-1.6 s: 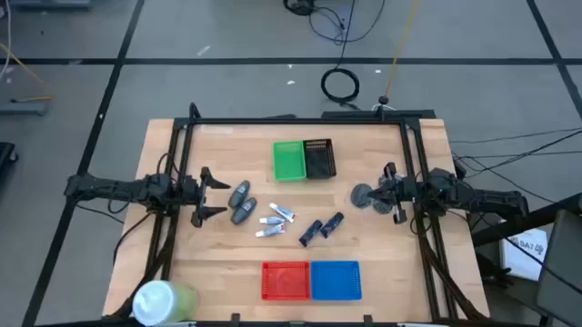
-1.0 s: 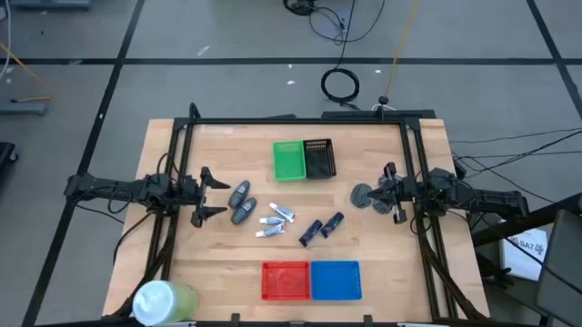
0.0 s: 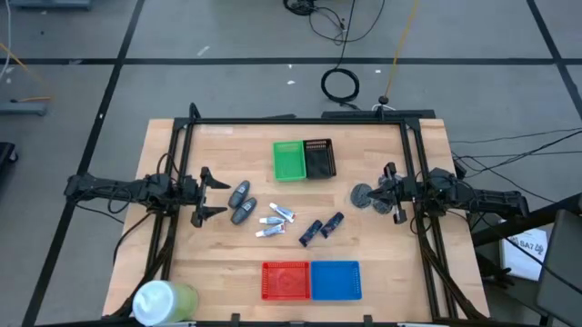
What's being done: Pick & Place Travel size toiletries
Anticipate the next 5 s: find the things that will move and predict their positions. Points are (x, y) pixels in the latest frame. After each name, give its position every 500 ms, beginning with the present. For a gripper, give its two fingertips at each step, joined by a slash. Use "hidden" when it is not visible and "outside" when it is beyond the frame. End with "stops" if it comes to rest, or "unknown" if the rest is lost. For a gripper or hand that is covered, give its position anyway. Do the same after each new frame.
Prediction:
robot's right gripper: (365, 197)/(365, 197) (365, 197)/(365, 197) (365, 197)/(365, 197) (365, 197)/(365, 197) (366, 196)/(366, 196) (370, 192)/(370, 192) (370, 192)/(370, 192) (365, 200)/(364, 198) (371, 189)/(368, 180) (363, 177)/(369, 168) (374, 177)/(383, 171)

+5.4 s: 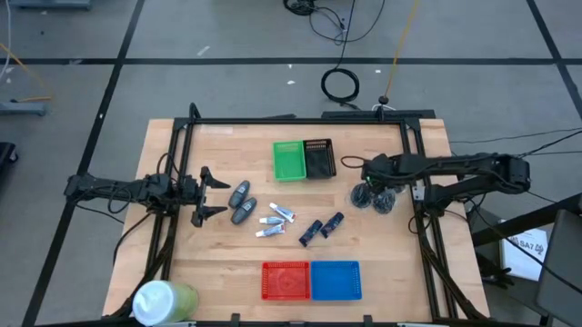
gray wrapped round bundle: (390, 183) (388, 183) (386, 182) (385, 181) (367, 170) (350, 160) (333, 149) (319, 155) (318, 157) (317, 161) (317, 164)
robot's right gripper: (380, 181)/(389, 176) (377, 186)/(385, 182) (378, 184)/(380, 182) (375, 179)/(375, 179) (359, 168)/(359, 168) (344, 156)/(344, 156) (326, 158)/(326, 158) (313, 161)/(313, 161) (314, 162)/(314, 162) (313, 163)/(314, 160) (313, 163)/(316, 156)

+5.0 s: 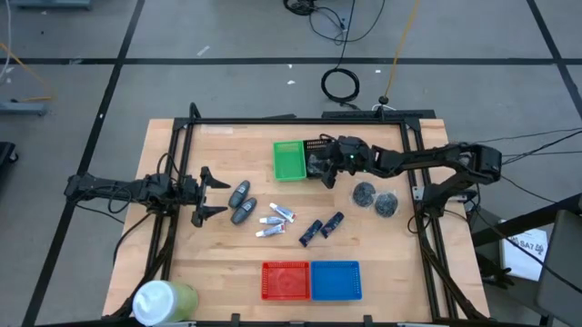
gray wrapped round bundle: (386, 204) (386, 204) (386, 204) (386, 204) (386, 205) (387, 207) (386, 207) hidden hidden (320, 179) (316, 150)
robot's right gripper: (313, 163)/(316, 156) (340, 186)/(344, 174) (374, 204)/(384, 194) (376, 215)/(386, 204) (378, 214)/(386, 206) (382, 212)/(384, 210) (379, 212)/(379, 212) (364, 212)/(364, 212) (341, 208)/(341, 208) (311, 186)/(311, 186) (306, 153)/(306, 153)

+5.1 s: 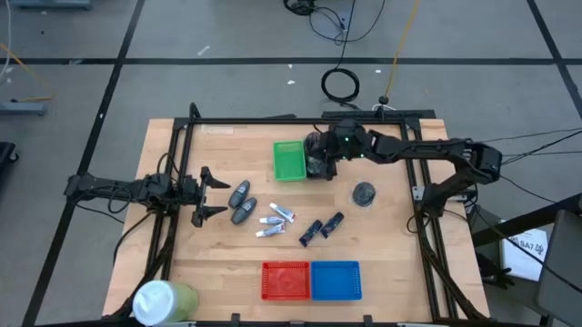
gray wrapped round bundle: (315, 144) (316, 152) stops
robot's right gripper: (308, 154)/(308, 154) (312, 163)/(312, 163) (313, 163)/(313, 163) (315, 161)/(317, 156) (330, 174)/(332, 167) (355, 203)/(358, 189) (358, 203)/(363, 190) (362, 203)/(366, 194) (363, 202)/(365, 196) (360, 199)/(361, 198) (358, 196)/(358, 196)

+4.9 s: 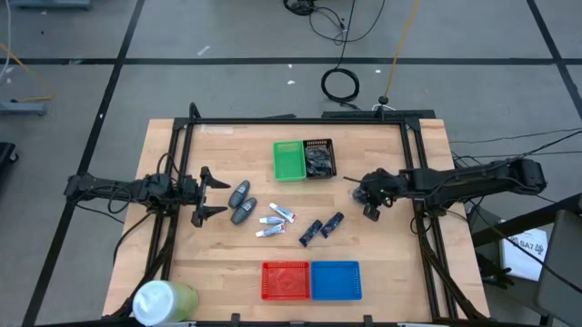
gray wrapped round bundle: (363, 194) (357, 190) (344, 178) (331, 161) (320, 158) stops
robot's right gripper: (359, 197)/(359, 197) (355, 194)/(355, 194) (341, 179)/(341, 179) (330, 164)/(330, 164) (318, 159)/(318, 159) (313, 167)/(313, 167) (315, 162)/(315, 159) (314, 148)/(315, 145) (317, 156)/(317, 156) (317, 170)/(317, 170) (318, 169)/(318, 169)

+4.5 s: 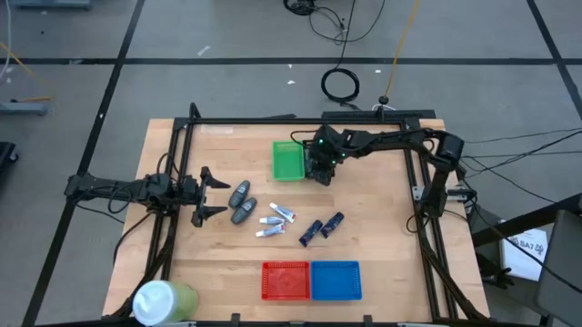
robot's right gripper: (317, 170)/(317, 170) (318, 169)/(318, 169) (310, 161)/(311, 161) (337, 152)/(337, 152) (338, 165)/(338, 165) (330, 164)/(330, 164) (340, 167)/(340, 167) (345, 174)/(345, 174) (357, 176)/(357, 176) (363, 182)/(363, 182) (372, 200)/(372, 200)

